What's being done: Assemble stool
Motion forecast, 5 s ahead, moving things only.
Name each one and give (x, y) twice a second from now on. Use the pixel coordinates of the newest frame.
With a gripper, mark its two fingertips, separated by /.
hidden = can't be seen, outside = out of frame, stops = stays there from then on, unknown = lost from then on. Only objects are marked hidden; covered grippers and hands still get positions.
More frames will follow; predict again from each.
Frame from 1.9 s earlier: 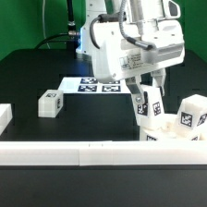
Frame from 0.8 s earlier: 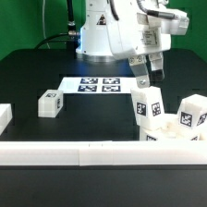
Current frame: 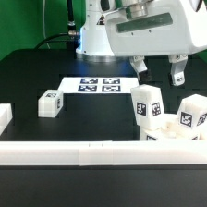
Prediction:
white stool leg with tags: (148, 108) (148, 108) (148, 108) (148, 108) (148, 108) (149, 108) (151, 108) (152, 109) (153, 109) (153, 109) (154, 108)
white stool leg with tags: (191, 116) (191, 116) (191, 116) (191, 116) (191, 116) (191, 116) (191, 116) (192, 116) (191, 116) (188, 115) (186, 114)
gripper: (147, 82)/(174, 83) (140, 83)/(179, 81) (136, 85)/(177, 80) (134, 89)/(171, 83) (133, 95)/(165, 88) (133, 104)/(163, 96) (140, 102)/(157, 98) (143, 101)/(163, 100) (148, 100)/(165, 102) (151, 99)/(164, 103) (159, 99)/(160, 103)

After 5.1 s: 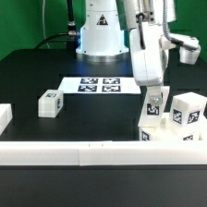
white stool leg with tags: (186, 114) (183, 117) (177, 118) stops
gripper: (159, 99)/(158, 103) (161, 99)/(155, 104) (164, 100)/(149, 104) (172, 87)/(148, 93) (173, 78)/(154, 82) (156, 81)/(164, 80) (149, 82)/(170, 79) (152, 83)/(191, 80) (146, 87)/(186, 82) (144, 90)/(177, 84) (140, 98)/(171, 92)

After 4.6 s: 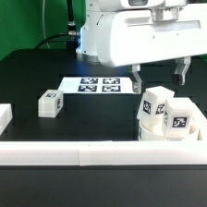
white stool leg with tags: (155, 107) (155, 107) (155, 107) (154, 107) (153, 107) (152, 106) (150, 106) (151, 105) (153, 105) (156, 103) (158, 102)
white stool leg with tags: (178, 118) (178, 118) (177, 118) (172, 118) (167, 118) (163, 118) (163, 118) (162, 118) (161, 117) (158, 116) (156, 116)
gripper: (144, 90)/(175, 85) (140, 98)/(170, 92) (146, 97)/(164, 94) (146, 97)/(164, 95) (148, 95)/(168, 95) (148, 94)/(166, 96) (151, 92)/(160, 96) (153, 92)/(158, 96) (158, 91)/(153, 96) (164, 91)/(154, 95) (168, 91)/(154, 95)

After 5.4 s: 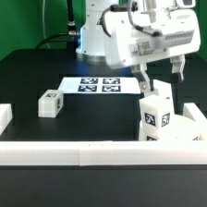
white stool leg with tags: (159, 102) (159, 102) (159, 102) (159, 102) (159, 102) (159, 102) (159, 102) (159, 102) (159, 102) (162, 102) (166, 103)
white stool leg with tags: (156, 116) (156, 116) (156, 116) (156, 116) (156, 116) (156, 116) (156, 116) (156, 116) (155, 116) (152, 116) (144, 113)
round white stool seat: (169, 132) (169, 132) (169, 132) (169, 132) (169, 132) (169, 132) (169, 132) (169, 132) (169, 132) (168, 132) (165, 132)
gripper: (174, 84)/(152, 90) (172, 77)/(159, 82) (161, 75)/(174, 77) (152, 78)/(180, 76) (146, 79)/(185, 75) (145, 83)/(183, 77) (145, 88)/(175, 82) (147, 93)/(173, 86) (152, 93)/(166, 89) (151, 91)/(169, 89) (157, 90)/(177, 90)

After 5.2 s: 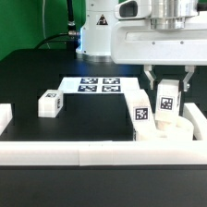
gripper: (160, 89)/(179, 90) (156, 84)/(185, 86) (128, 59)/(165, 58) (118, 64)/(154, 63) (62, 68)/(97, 67) (49, 72)/(82, 72) (29, 88)/(61, 89) (31, 91)/(63, 91) (34, 93)/(65, 92) (33, 95)/(63, 95) (34, 101)/(64, 103)

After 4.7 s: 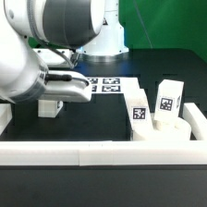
white stool leg with tags: (51, 103) (53, 102) (54, 100) (56, 98) (85, 66) (95, 58) (106, 55) (129, 47) (157, 51) (177, 59) (182, 77)
gripper: (33, 97)/(64, 98) (34, 103)/(63, 105) (41, 105)/(59, 106) (44, 103)/(60, 104) (77, 68)/(94, 70) (80, 64)/(98, 65) (102, 47)/(122, 48) (117, 46)/(138, 45) (133, 43)/(156, 42) (170, 52)/(194, 51) (172, 67)/(195, 66)

